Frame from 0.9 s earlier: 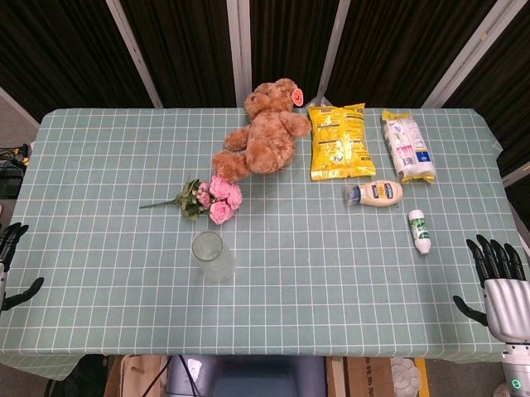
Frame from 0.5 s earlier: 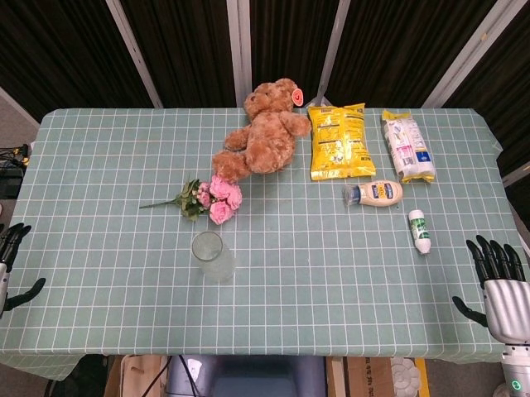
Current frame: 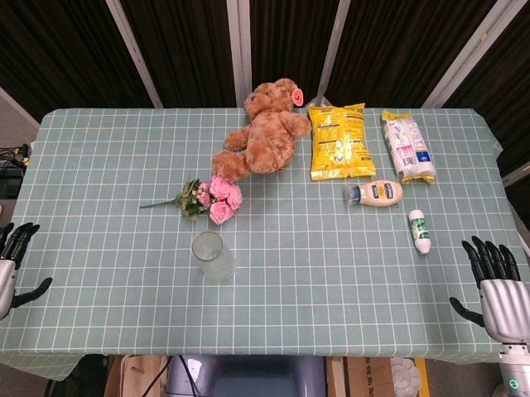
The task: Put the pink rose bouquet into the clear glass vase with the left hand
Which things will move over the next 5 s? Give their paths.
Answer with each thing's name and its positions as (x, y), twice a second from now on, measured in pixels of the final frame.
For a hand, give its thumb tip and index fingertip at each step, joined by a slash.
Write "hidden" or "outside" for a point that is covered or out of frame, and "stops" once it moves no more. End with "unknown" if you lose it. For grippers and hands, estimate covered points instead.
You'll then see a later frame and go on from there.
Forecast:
pink rose bouquet: (207, 200) (207, 200) (207, 200) (207, 200) (207, 200) (208, 199) (207, 195) (199, 188) (152, 164) (161, 160) (196, 178)
left robot hand: (51, 279)/(39, 225) (95, 245)/(96, 189) (142, 225)/(144, 173) (180, 221)/(184, 171) (193, 220)/(196, 171) (197, 214)/(203, 173) (198, 208)/(203, 177) (188, 203)/(194, 173) (137, 187)/(135, 154) (145, 195)/(151, 164) (176, 217)/(184, 185)
right robot hand: (450, 299)/(463, 241) (446, 299)/(456, 243) (443, 299)/(452, 243) (442, 298)/(449, 242) (440, 298)/(447, 242) (439, 298)/(445, 242) (440, 298)/(447, 242) (439, 298)/(447, 243) (436, 300)/(444, 245) (436, 300)/(444, 245) (439, 300)/(449, 243)

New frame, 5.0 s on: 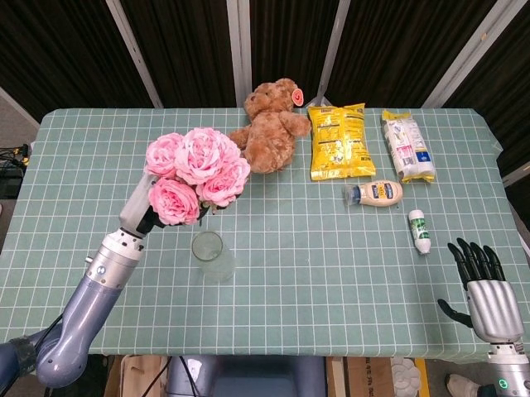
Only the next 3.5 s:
pink rose bouquet: (196, 178) (218, 204) (218, 219) (203, 229) (192, 237) (187, 240) stops
left robot hand: (176, 217)/(184, 185) (195, 238)/(205, 207) (197, 248)/(207, 215) (194, 259)/(204, 205) (182, 269)/(201, 201) (151, 271)/(175, 202) (94, 285)/(101, 222) (69, 295)/(63, 236)
right robot hand: (439, 300)/(449, 243) (441, 299)/(452, 242) (440, 300)/(450, 243) (434, 304)/(441, 247) (430, 305)/(435, 249) (431, 304)/(437, 248) (429, 306)/(434, 250) (428, 307)/(431, 251)

